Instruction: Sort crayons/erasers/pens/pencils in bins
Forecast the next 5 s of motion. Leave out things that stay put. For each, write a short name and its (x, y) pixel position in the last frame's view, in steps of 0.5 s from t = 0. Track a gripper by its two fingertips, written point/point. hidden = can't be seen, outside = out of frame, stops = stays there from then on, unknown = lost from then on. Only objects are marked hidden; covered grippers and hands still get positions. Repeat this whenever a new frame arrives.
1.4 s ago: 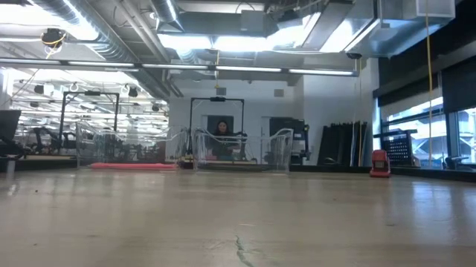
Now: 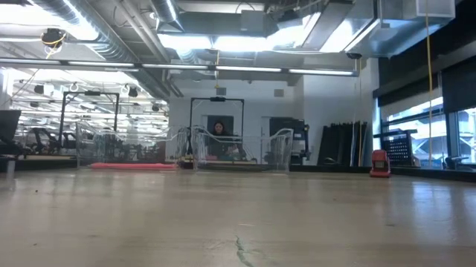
robot's left gripper: outside outside outside outside outside outside (104, 34)/(104, 34) (106, 44)/(105, 43) stops
robot's right gripper: outside outside outside outside (421, 10)/(421, 10) (419, 31)/(419, 31) (418, 39)/(417, 40) (408, 46)/(406, 47) stops

